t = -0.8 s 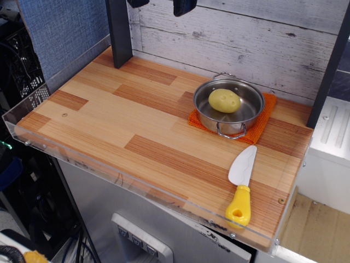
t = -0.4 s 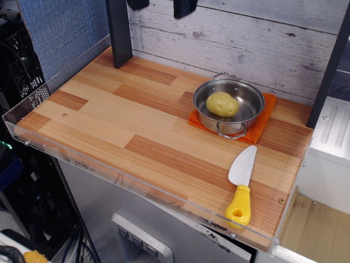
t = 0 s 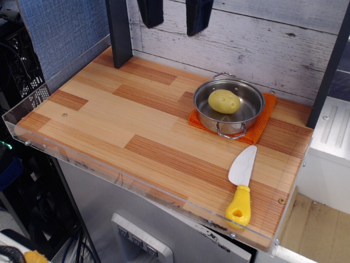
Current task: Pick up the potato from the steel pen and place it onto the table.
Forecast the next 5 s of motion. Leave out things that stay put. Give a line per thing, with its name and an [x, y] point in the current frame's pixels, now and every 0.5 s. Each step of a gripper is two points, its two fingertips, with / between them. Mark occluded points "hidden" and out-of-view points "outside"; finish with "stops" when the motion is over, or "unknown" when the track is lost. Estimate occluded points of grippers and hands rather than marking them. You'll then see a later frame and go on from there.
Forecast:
yellow toy potato: [224, 101] [224, 102] [223, 104] [223, 103] [229, 105] [231, 107] [230, 101] [225, 82] [176, 41] [138, 49] [132, 62]
black robot gripper: [153, 26]/[194, 35] [183, 61]/[219, 73] [200, 75]/[233, 88] [212, 88]/[244, 101] [212, 102]/[245, 115] [211, 111]/[243, 122] [212, 106]/[241, 117] [209, 88]/[236, 98] [159, 51]/[191, 59] [122, 58]/[152, 66] [117, 70]/[143, 78]

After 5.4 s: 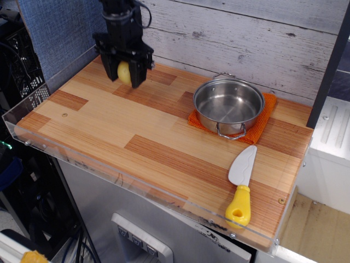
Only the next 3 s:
yellow toy potato: [126, 73] [123, 77] [119, 82] [119, 86] [128, 87] [118, 86] [110, 85]
black robot gripper: [113, 80]/[136, 87] [108, 85]/[133, 92] [103, 89]/[130, 97] [100, 83]/[129, 91] [104, 45]/[136, 51] [108, 29]/[139, 36] [112, 24]/[142, 31]

